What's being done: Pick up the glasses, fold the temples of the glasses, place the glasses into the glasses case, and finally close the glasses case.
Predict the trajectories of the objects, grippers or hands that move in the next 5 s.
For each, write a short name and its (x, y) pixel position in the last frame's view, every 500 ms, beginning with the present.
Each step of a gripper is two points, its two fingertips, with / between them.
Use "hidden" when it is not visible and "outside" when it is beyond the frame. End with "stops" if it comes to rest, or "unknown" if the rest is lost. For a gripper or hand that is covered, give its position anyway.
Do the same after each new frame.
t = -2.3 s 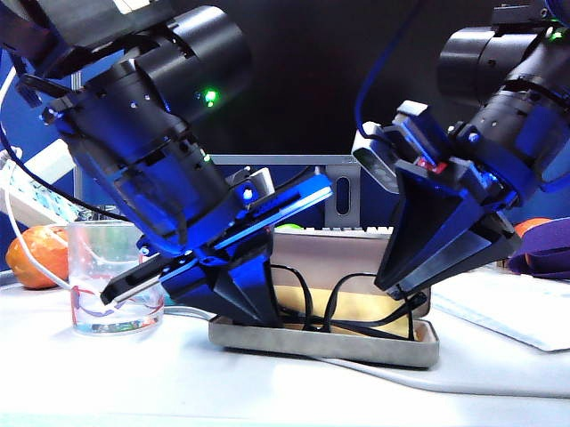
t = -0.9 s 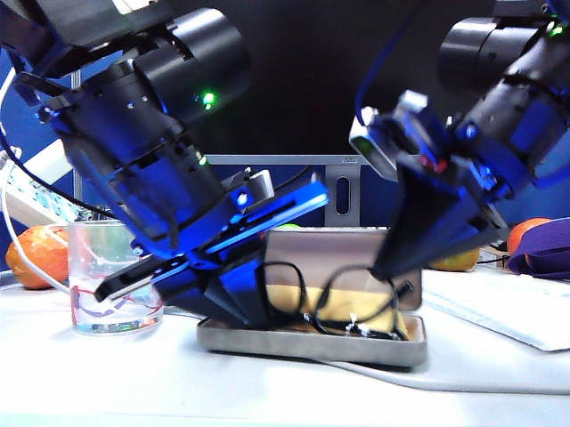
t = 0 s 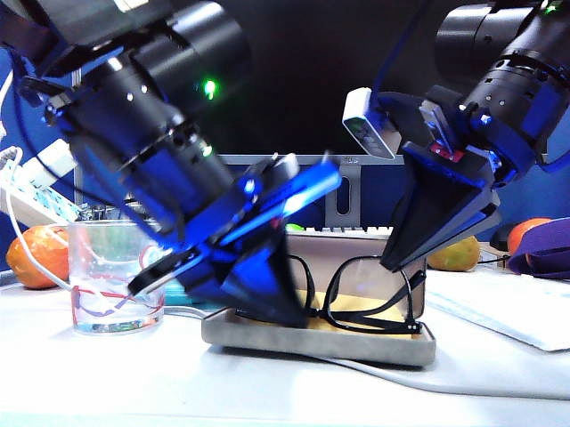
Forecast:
black-framed glasses: (324, 295) (324, 295) (323, 299) (319, 306) (309, 308) (312, 299) (314, 291) (315, 288) hidden hidden hidden
grey glasses case: (322, 299) (322, 299) (321, 300) (318, 302) (309, 302) (309, 297) (309, 298) (310, 299) (312, 299) stops
robot's left gripper: (300, 333)/(304, 332) (305, 254)/(309, 251) (270, 248)/(273, 246) (264, 243)/(267, 242) (263, 254)/(266, 253) (263, 254)/(267, 253) (262, 259)/(266, 258) (267, 262)/(271, 261) (268, 261)/(271, 259) (267, 261)/(271, 260) (262, 270)/(266, 269)
robot's right gripper: (386, 268)/(388, 269) (380, 263)/(381, 264) (382, 265)/(383, 266) (374, 286)/(375, 286) (370, 291)/(371, 292) (353, 300)/(371, 301) (350, 224)/(367, 228) (341, 225)/(342, 225) (334, 263)/(335, 263) (343, 261)/(344, 261) (399, 242)/(400, 242)

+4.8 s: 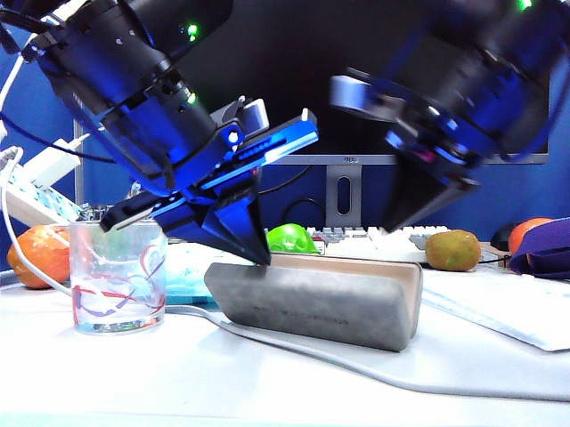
robot's left gripper: (265, 264)/(269, 263) (264, 273)/(268, 271) (254, 251)/(258, 250) (253, 294)/(257, 292) (276, 308)/(280, 306) (280, 306)/(283, 304) (296, 248)/(299, 246) (255, 83)/(258, 80) outside outside outside
robot's right gripper: (382, 231)/(383, 231) (372, 266)/(373, 267) (359, 263)/(360, 263) (353, 272)/(354, 272) (347, 267)/(348, 268) (308, 269)/(308, 270) (324, 192)/(325, 193) (366, 44)/(367, 45) (326, 87)/(327, 88) (283, 230)/(284, 231) (308, 267)/(310, 267)

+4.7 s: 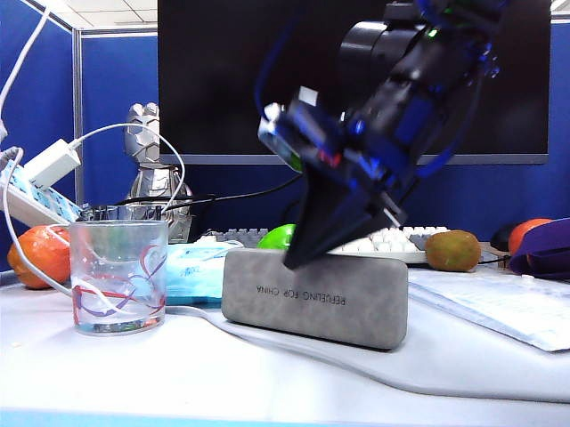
grey glasses case: (314, 297) (325, 302) (330, 304) stops
robot's left gripper: outside outside outside outside (8, 114)/(11, 112) (27, 165)/(30, 164) outside outside outside stops
robot's right gripper: (287, 266)/(289, 267) (322, 267)/(323, 268) (373, 72)/(374, 73) (511, 71)/(513, 71) (568, 137)/outside outside outside outside outside outside outside

